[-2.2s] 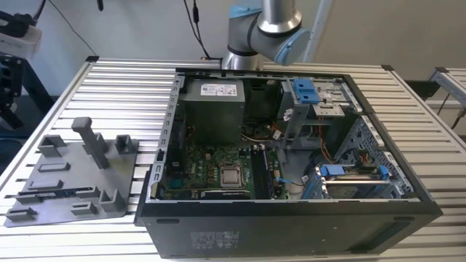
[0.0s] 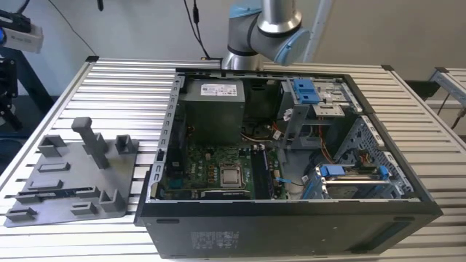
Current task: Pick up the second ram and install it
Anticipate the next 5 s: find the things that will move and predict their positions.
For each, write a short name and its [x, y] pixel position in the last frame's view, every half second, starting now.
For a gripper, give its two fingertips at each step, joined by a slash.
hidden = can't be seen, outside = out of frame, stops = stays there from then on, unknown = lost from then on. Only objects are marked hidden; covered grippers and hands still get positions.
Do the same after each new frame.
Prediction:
gripper: [15, 131]/[14, 132] [15, 131]/[14, 132] [15, 131]/[14, 132] [17, 128]/[12, 135] [20, 124]/[8, 139] [20, 124]/[8, 140] [22, 126]/[10, 141] [23, 128]/[12, 143] stops

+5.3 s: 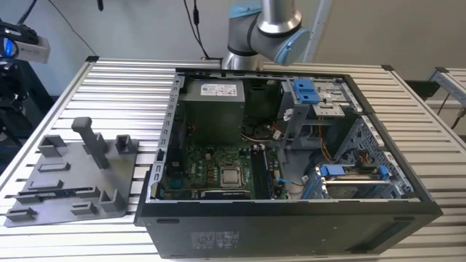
gripper: [25, 131]/[15, 147] [26, 133]/[16, 148] [27, 133]/[16, 148] [29, 135]/[18, 151] [31, 138]/[22, 154] [31, 141]/[24, 156] [31, 141]/[24, 157] [32, 142]/[25, 157] [33, 144]/[27, 159] [35, 146]/[29, 162] [37, 149]/[31, 164]

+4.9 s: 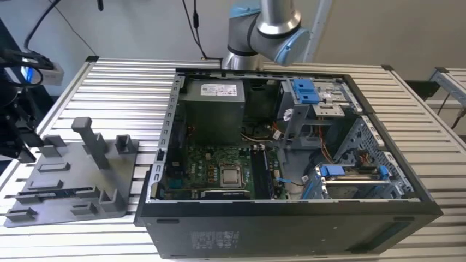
gripper: [37, 148]/[31, 163] [39, 150]/[33, 166] [40, 152]/[35, 167] [42, 154]/[36, 169] [42, 155]/[37, 170] [43, 156]/[38, 171] [45, 157]/[39, 172] stops

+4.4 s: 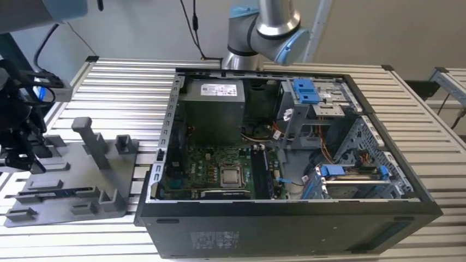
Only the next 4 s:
gripper: [46, 159]/[41, 174] [46, 159]/[41, 174] [47, 160]/[42, 175] [48, 163]/[43, 178] [49, 168]/[45, 183] [50, 173]/[46, 188] [50, 180]/[46, 196] [50, 184]/[46, 200] [48, 186]/[44, 202]

